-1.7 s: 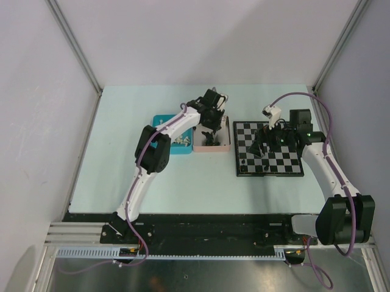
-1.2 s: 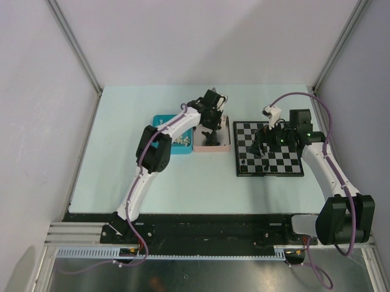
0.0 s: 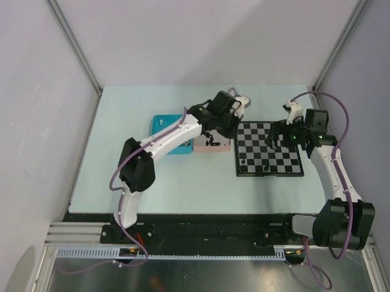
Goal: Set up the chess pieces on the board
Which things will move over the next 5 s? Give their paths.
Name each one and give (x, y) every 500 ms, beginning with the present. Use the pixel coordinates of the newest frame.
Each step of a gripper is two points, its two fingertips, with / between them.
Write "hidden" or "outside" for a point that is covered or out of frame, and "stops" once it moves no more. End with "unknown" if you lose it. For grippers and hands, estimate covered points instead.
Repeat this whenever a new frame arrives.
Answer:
robot's left gripper: (236, 137)/(237, 137) (255, 161)/(255, 161) (255, 160)/(255, 160) (253, 160)/(253, 161) (252, 160)/(253, 161) (251, 159)/(255, 162) (249, 145)/(260, 152) (203, 121)/(222, 130) (142, 137)/(163, 142) (137, 140)/(159, 144) (136, 140)/(158, 144)
robot's right gripper: (265, 141)/(283, 136) (274, 136)/(294, 134) (275, 136)/(295, 134) (275, 136)/(295, 134) (275, 136)/(295, 134) (275, 136)/(295, 134) (273, 136)/(293, 134) (261, 144)/(276, 136) (231, 143)/(242, 129) (211, 130)/(221, 117) (208, 127)/(218, 116)

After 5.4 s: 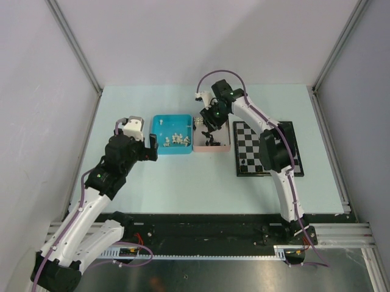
black pawn: (211, 138) (211, 138) (211, 138) (211, 140) (211, 141) (213, 140) (216, 138) (218, 137) stops
robot's right gripper: (210, 131)/(214, 127) (211, 135)/(214, 131) (211, 137)/(212, 136) (212, 132)/(213, 132) (212, 126)/(212, 125) (215, 137)/(215, 136) (214, 132)/(215, 131) (215, 125)/(218, 123) (218, 133)/(221, 129) (218, 135)/(221, 132) (219, 135)/(219, 135)

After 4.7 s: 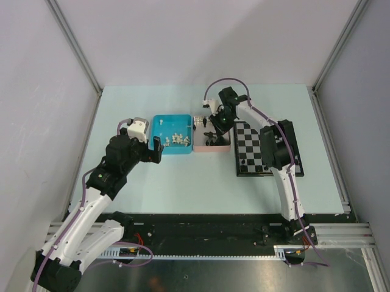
black pawn: (219, 136) (219, 131) (237, 136) (261, 153) (260, 155) (259, 160) stops
robot's right gripper: (218, 136)/(220, 134) (219, 132)/(219, 132) (237, 129)/(237, 129) (259, 153)/(259, 153) (257, 155)/(257, 155) (258, 160)/(258, 159) (258, 161)/(259, 160) (257, 161)/(258, 160) (257, 161)/(259, 160) (256, 154)/(261, 150) (229, 138)/(234, 131)

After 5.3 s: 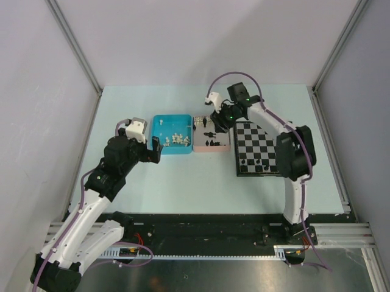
robot's right gripper: (217, 131)/(220, 124) (214, 128)/(217, 122) (217, 129)/(220, 123) (218, 128)/(219, 126) (215, 128)/(215, 127) (214, 127)/(215, 126) (216, 123)/(216, 122) (217, 128)/(218, 120) (222, 123)/(224, 116) (212, 139)/(213, 132) (214, 138)/(215, 132)

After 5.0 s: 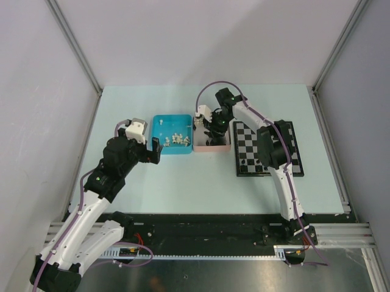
black bishop: (210, 134) (209, 134) (209, 121) (204, 121) (201, 124) (200, 124) (198, 124) (187, 127) (191, 137) hidden hidden
robot's left gripper: (140, 140)/(161, 146) (141, 140)/(162, 146) (160, 139)/(178, 144) (185, 130)/(193, 125) (194, 124)/(198, 119) (196, 123)/(197, 122) (195, 123)/(195, 123) (185, 125)/(186, 125) (192, 136)/(193, 136) (230, 144)/(231, 144) (248, 149)/(249, 149)
robot's right gripper: (214, 138)/(215, 133) (214, 135)/(214, 134) (211, 123)/(212, 123) (209, 126)/(209, 125) (203, 127)/(203, 127) (203, 128)/(203, 127) (206, 126)/(206, 126) (211, 132)/(211, 131) (215, 128)/(218, 124) (260, 121)/(267, 116) (270, 128)/(277, 125)

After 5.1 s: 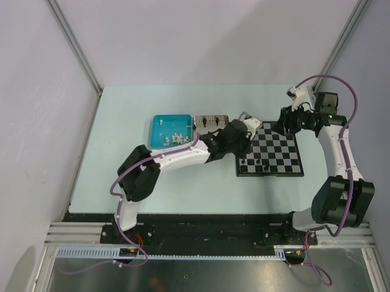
robot's left gripper: (250, 150)/(251, 151) (275, 156)/(276, 157) (286, 160)/(287, 160) (288, 159)/(289, 160) (282, 168)/(283, 169) (282, 168)/(283, 169) (282, 163)/(288, 169) (281, 157)/(289, 167) (266, 136)/(278, 149) (204, 116)/(224, 130) (146, 128)/(168, 134)
robot's right gripper: (272, 128)/(278, 125) (280, 126)/(287, 123) (290, 124)/(297, 121) (292, 124)/(300, 121) (289, 126)/(296, 123) (288, 127)/(295, 125) (288, 127)/(295, 124) (292, 125)/(302, 122) (295, 120)/(314, 114) (260, 131)/(272, 119) (217, 145)/(221, 129)

